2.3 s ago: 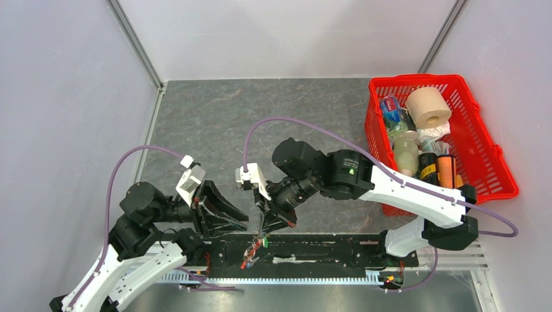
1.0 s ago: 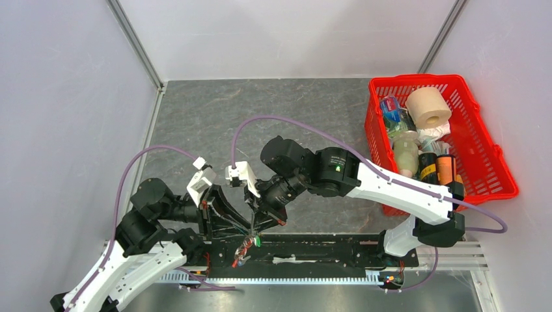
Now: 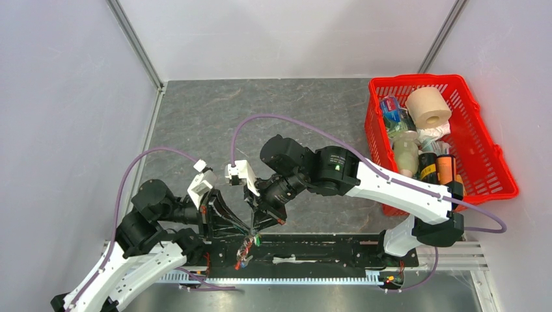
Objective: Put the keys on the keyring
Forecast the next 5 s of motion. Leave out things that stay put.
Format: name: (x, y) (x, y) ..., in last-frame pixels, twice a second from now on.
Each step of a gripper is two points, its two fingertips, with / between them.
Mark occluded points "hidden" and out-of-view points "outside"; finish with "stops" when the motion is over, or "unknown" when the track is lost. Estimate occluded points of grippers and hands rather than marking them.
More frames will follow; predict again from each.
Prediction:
metal keyring with coloured keys: (248, 242) (248, 238) (246, 234) (245, 233) (242, 232) (237, 229) (235, 227) stops
robot's left gripper: (250, 230)/(250, 230) (248, 223)/(248, 223) (245, 221)/(245, 221) (244, 220)/(244, 220) (241, 217)/(241, 217) (238, 213)/(238, 213) (236, 210)/(236, 210) (232, 207)/(232, 207) stops
robot's right gripper: (252, 231)/(252, 231) (254, 229)/(254, 217) (256, 222)/(256, 210) (253, 220)/(253, 215) (249, 219)/(249, 219) (248, 217)/(248, 217) (245, 218)/(245, 218) (246, 218)/(246, 212) (246, 211)/(246, 203) (240, 210)/(240, 203) (237, 210)/(237, 206)

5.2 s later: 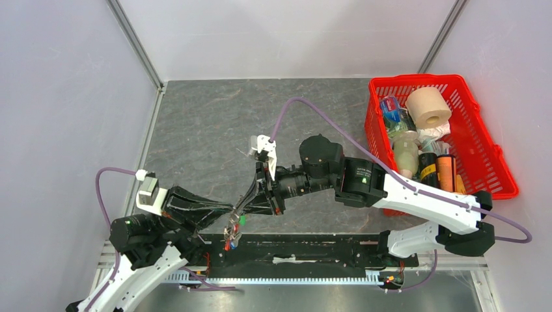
metal keyring with coloured keys: (235, 224) (240, 227) (255, 239) (260, 247) (255, 247) (251, 247) (250, 247) (252, 247) (250, 244) (244, 236) (240, 234)
robot's left gripper: (231, 205)/(231, 205) (233, 207)/(233, 207) (245, 216)/(243, 224) (254, 225)/(252, 232) (254, 228)/(252, 234) (253, 232)/(252, 236) (253, 233)/(252, 236) (253, 234)/(253, 234) (249, 232)/(249, 232) (244, 222)/(244, 222) (240, 218)/(240, 218)
robot's right gripper: (237, 209)/(237, 208) (239, 211)/(239, 211) (259, 231)/(259, 231) (263, 239)/(263, 239) (258, 237)/(258, 237) (255, 235)/(255, 235) (254, 235)/(254, 235) (255, 236)/(255, 236) (252, 233)/(252, 226) (254, 226)/(254, 215) (250, 221)/(250, 214)

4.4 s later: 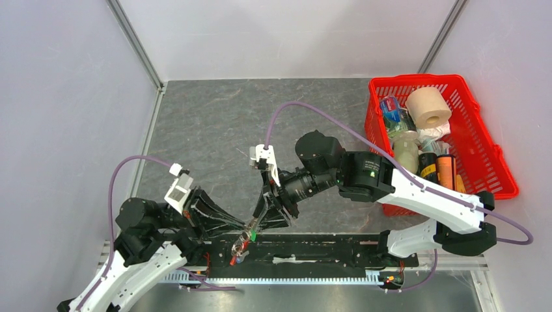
metal keyring with coloured keys: (245, 237) (241, 234) (240, 233) (238, 230) (237, 227) (236, 225) (234, 226) stops
robot's left gripper: (245, 225)/(245, 225) (240, 218)/(240, 218) (241, 217)/(241, 217) (238, 213)/(238, 213) (238, 209)/(238, 209) (236, 206)/(236, 206) (234, 206)/(234, 206) (233, 205)/(233, 205) stops
robot's right gripper: (254, 228)/(254, 215) (251, 223)/(251, 215) (248, 218)/(248, 214) (246, 217)/(246, 217) (245, 219)/(245, 219) (246, 217)/(246, 217) (245, 211)/(245, 208) (241, 208)/(242, 204) (237, 209)/(237, 205) stops

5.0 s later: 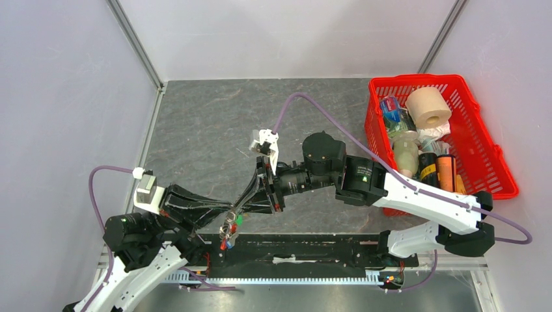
metal keyring with coloured keys: (231, 224) (230, 222) (237, 225) (256, 241) (254, 246) (252, 246) (249, 246) (247, 243) (247, 238) (247, 234) (245, 227)
robot's left gripper: (230, 204)/(230, 204) (229, 203)/(229, 203) (234, 206)/(234, 206) (246, 217)/(244, 224) (252, 225)/(250, 232) (251, 232)/(249, 237) (251, 235)/(251, 235) (250, 234)/(250, 234) (246, 226)/(246, 226) (246, 221)/(246, 221) (242, 213)/(242, 213)
robot's right gripper: (235, 209)/(235, 206) (233, 208)/(233, 208) (240, 213)/(240, 213) (259, 232)/(259, 232) (258, 236)/(258, 236) (252, 235)/(252, 235) (252, 236)/(252, 236) (252, 235)/(252, 234) (257, 227)/(256, 215) (252, 220)/(253, 218) (250, 215)/(250, 215)

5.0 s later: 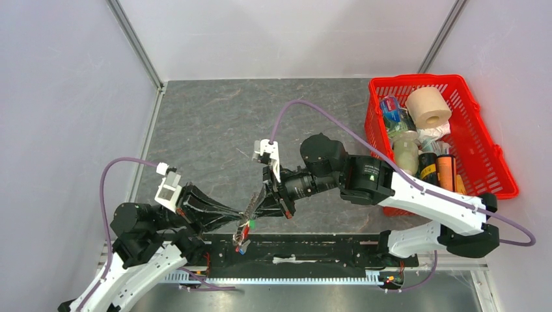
metal keyring with coloured keys: (245, 227) (242, 221) (236, 217) (228, 215) (230, 216) (230, 214) (229, 209) (228, 208) (227, 208) (227, 209) (239, 218)
robot's left gripper: (242, 213)/(242, 213) (239, 208)/(239, 208) (233, 205)/(233, 205) (228, 203)/(228, 203) (228, 201)/(228, 201) (225, 199)/(225, 199) (225, 192)/(225, 192) stops
robot's right gripper: (250, 215)/(250, 215) (246, 214)/(246, 214) (240, 213)/(240, 213) (231, 212)/(231, 211) (235, 214)/(234, 207) (250, 202)/(250, 193) (239, 201)/(239, 193) (233, 198)/(233, 190) (230, 197)/(230, 191) (228, 195)/(228, 191) (229, 192)/(229, 192)

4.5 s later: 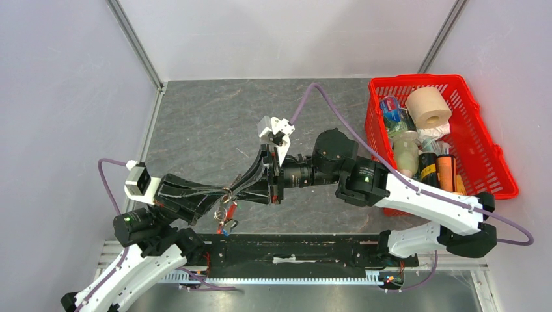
metal keyring with coloured keys: (227, 209) (240, 218) (253, 228) (265, 237) (258, 237) (255, 236) (255, 238) (255, 238) (254, 236) (252, 236) (248, 235)
robot's left gripper: (225, 188)/(225, 188) (228, 190)/(228, 191) (242, 203)/(239, 211) (258, 211)/(256, 217) (258, 219)/(256, 224) (258, 220)/(257, 224) (258, 224)/(258, 224) (258, 223)/(258, 223) (254, 221)/(254, 221) (251, 220)/(251, 220) (250, 218)/(250, 218)
robot's right gripper: (228, 194)/(228, 191) (230, 193)/(230, 193) (257, 216)/(257, 216) (266, 227)/(266, 227) (264, 227)/(264, 227) (260, 226)/(260, 226) (260, 226)/(260, 226) (260, 226)/(260, 226) (263, 221)/(262, 210) (258, 221)/(258, 213) (256, 220)/(256, 220)

